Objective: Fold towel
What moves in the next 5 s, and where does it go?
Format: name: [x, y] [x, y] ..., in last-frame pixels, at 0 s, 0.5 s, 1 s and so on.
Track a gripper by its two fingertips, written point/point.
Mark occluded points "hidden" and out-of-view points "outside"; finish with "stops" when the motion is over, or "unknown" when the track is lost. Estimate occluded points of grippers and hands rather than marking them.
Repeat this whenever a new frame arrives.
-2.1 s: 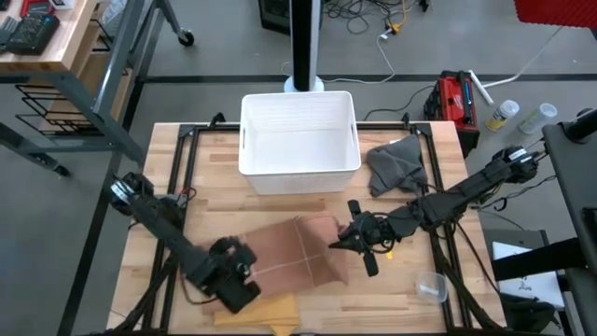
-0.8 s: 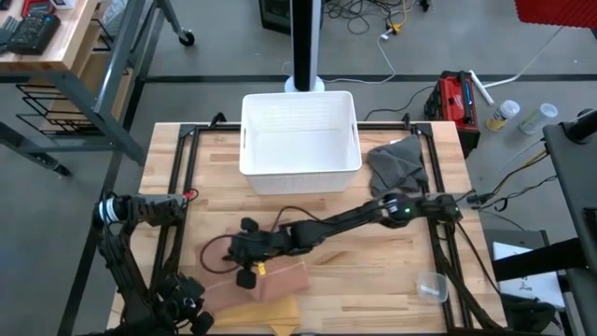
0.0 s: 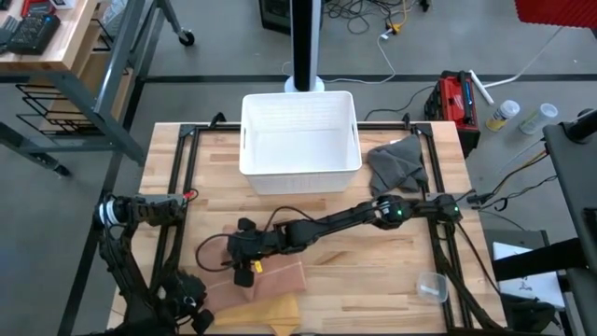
pink checked towel: [250, 269] [250, 269] [249, 269] [244, 279] [243, 279] [243, 279] [244, 276] [249, 264] stops
left gripper: [203, 303]/[202, 300] [205, 302]/[204, 300] [205, 302]/[204, 300] [195, 306]/[194, 303] [206, 283]/[203, 280] [215, 295]/[211, 291] [214, 298]/[213, 294] [214, 279]/[214, 275] [230, 274]/[230, 269] [245, 268]/[247, 263] [253, 264]/[255, 259]
right gripper: [222, 260]/[222, 264] [237, 252]/[238, 258] [248, 243]/[249, 248] [244, 259]/[245, 264] [243, 278]/[245, 283] [247, 284]/[249, 290] [253, 269]/[255, 274] [257, 259]/[258, 264] [280, 252]/[281, 257] [302, 245]/[303, 250] [307, 248]/[309, 253]

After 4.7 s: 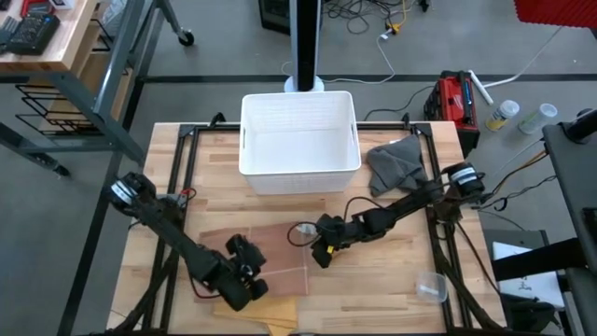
pink checked towel: [252, 262] [252, 262] [253, 263] [255, 265] [257, 267] [270, 262] [276, 260] [273, 264] [274, 266] [279, 263] [282, 260]
yellow towel: [257, 289] [257, 289] [258, 289] [262, 288] [266, 287] [282, 280] [292, 276] [293, 277] [293, 278] [294, 276] [296, 273]
left gripper: [252, 266]/[254, 260] [254, 263]/[255, 258] [255, 261]/[257, 257] [257, 262]/[259, 257] [259, 262]/[261, 258] [257, 279]/[258, 276] [255, 288]/[255, 285] [253, 285]/[253, 283] stops
right gripper: [311, 242]/[312, 247] [305, 252]/[307, 256] [300, 258]/[301, 261] [296, 258]/[297, 261] [291, 258]/[292, 261] [295, 249]/[295, 253] [292, 249]/[293, 253] [280, 260]/[281, 263] [276, 271]/[278, 274] [283, 270]/[286, 273] [296, 241]/[299, 246]

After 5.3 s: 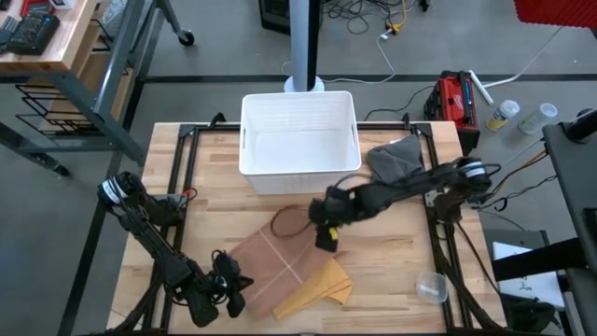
pink checked towel: [282, 260] [282, 260] [283, 261] [283, 264] [276, 258] [275, 258] [272, 260] [269, 261] [266, 262] [263, 265] [259, 268]
left gripper: [253, 283]/[253, 280] [255, 280]/[255, 278] [256, 278]/[256, 275] [255, 282]/[255, 280] [250, 297]/[250, 294] [250, 297]/[250, 294] [247, 295]/[247, 293] [243, 293]/[243, 291] [239, 292]/[239, 289] [235, 291]/[235, 288] [230, 290]/[230, 287]
right gripper: [312, 217]/[314, 224] [309, 208]/[311, 215] [301, 215]/[303, 222] [300, 230]/[302, 234] [295, 234]/[296, 237] [292, 236]/[293, 239] [284, 243]/[285, 245] [275, 251]/[276, 253] [265, 259]/[266, 262] [258, 267]/[259, 270] [253, 276]/[254, 279]

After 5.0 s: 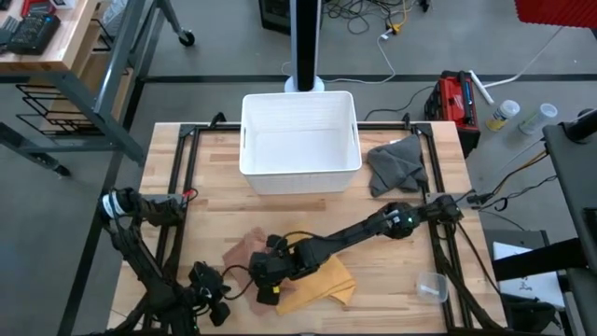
pink checked towel: [259, 268] [259, 268] [259, 269] [258, 269] [256, 270] [255, 271] [256, 271] [254, 277] [254, 279] [258, 274] [263, 270]
yellow towel: [302, 269] [302, 269] [302, 269] [302, 269] [302, 269] [302, 269] [302, 269] [300, 273] [302, 271] [307, 264] [312, 257]
left gripper: [230, 290]/[230, 287] [230, 290]/[230, 287] [230, 290]/[230, 287] [229, 290]/[229, 287] [225, 293]/[225, 290] [223, 292]/[223, 288] [224, 284]/[224, 276] [257, 301]/[256, 298] [245, 300]/[246, 295] [254, 298]/[255, 293] [262, 296]/[263, 292]
right gripper: [253, 276]/[254, 279] [256, 273]/[258, 277] [260, 270]/[262, 274] [264, 269]/[266, 275] [266, 281]/[269, 287] [270, 289]/[272, 295] [274, 290]/[277, 297] [267, 296]/[269, 301] [275, 285]/[277, 289] [282, 286]/[283, 290] [288, 286]/[290, 291]

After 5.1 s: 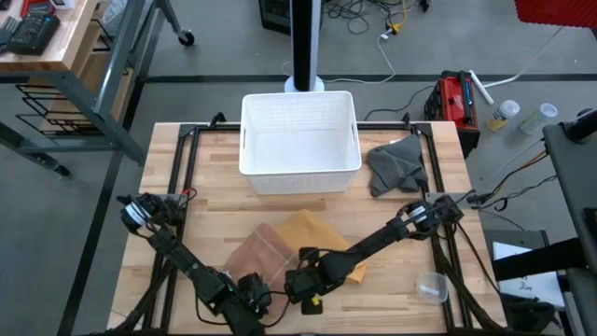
pink checked towel: [264, 269] [265, 269] [267, 269] [262, 272] [267, 271] [255, 263] [245, 258] [243, 254] [235, 235] [226, 215] [222, 209]
yellow towel: [312, 256] [313, 255] [313, 255] [310, 258] [312, 257] [327, 248] [334, 240] stops
left gripper: [264, 296]/[265, 291] [257, 292]/[259, 288] [239, 279]/[241, 274] [230, 284]/[232, 279] [244, 282]/[246, 277] [236, 269]/[239, 263] [242, 269]/[243, 264] [249, 267]/[250, 263] [243, 241]/[244, 239] [237, 217]/[238, 214] [242, 215]/[244, 210]
right gripper: [289, 287]/[291, 291] [288, 273]/[290, 279] [273, 255]/[275, 259] [282, 252]/[284, 257] [307, 255]/[309, 259] [323, 255]/[325, 258] [329, 254]/[332, 257] stops

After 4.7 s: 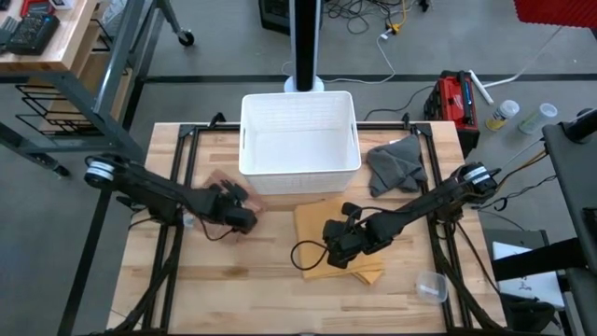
left gripper: [236, 211]/[237, 208] [246, 217]/[249, 211] [272, 226]/[272, 222] [296, 252]/[296, 249] [297, 257]/[297, 253] [298, 262]/[298, 258] [298, 263]/[299, 258] [298, 264]/[299, 258] [298, 264]/[299, 258] [290, 285]/[294, 279] [285, 297]/[290, 291]
right gripper: [330, 255]/[333, 258] [329, 256]/[332, 259] [325, 250]/[326, 255] [311, 265]/[312, 268] [309, 266]/[310, 269] [308, 267]/[309, 270] [310, 266]/[311, 269] [312, 265]/[313, 267] [314, 263]/[315, 266] stops

